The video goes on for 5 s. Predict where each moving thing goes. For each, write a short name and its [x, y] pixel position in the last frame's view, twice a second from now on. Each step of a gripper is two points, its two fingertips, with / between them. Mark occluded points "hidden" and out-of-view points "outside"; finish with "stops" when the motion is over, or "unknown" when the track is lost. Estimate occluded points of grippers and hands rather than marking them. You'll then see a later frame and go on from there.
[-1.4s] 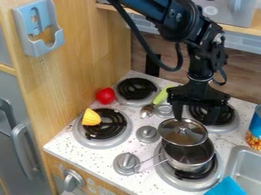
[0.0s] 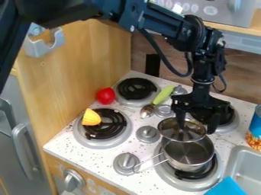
round steel lid: [182, 130] [183, 130] [184, 130] [185, 129] [184, 131] [186, 128] [193, 139] [185, 143] [185, 144] [189, 144] [193, 144]
black robot gripper: [181, 129]/[210, 134] [180, 128]/[203, 132] [180, 128]/[196, 131] [179, 128]/[190, 129] [177, 129]/[188, 131] [179, 127]/[191, 129] [187, 136]/[199, 139] [177, 139]/[190, 142] [177, 140]/[190, 143] [182, 141]/[194, 144] [186, 141]/[199, 144]

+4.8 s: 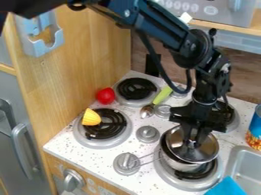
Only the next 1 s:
black robot gripper: [186, 141]/[198, 144] [187, 141]/[199, 144] [178, 139]/[201, 145]

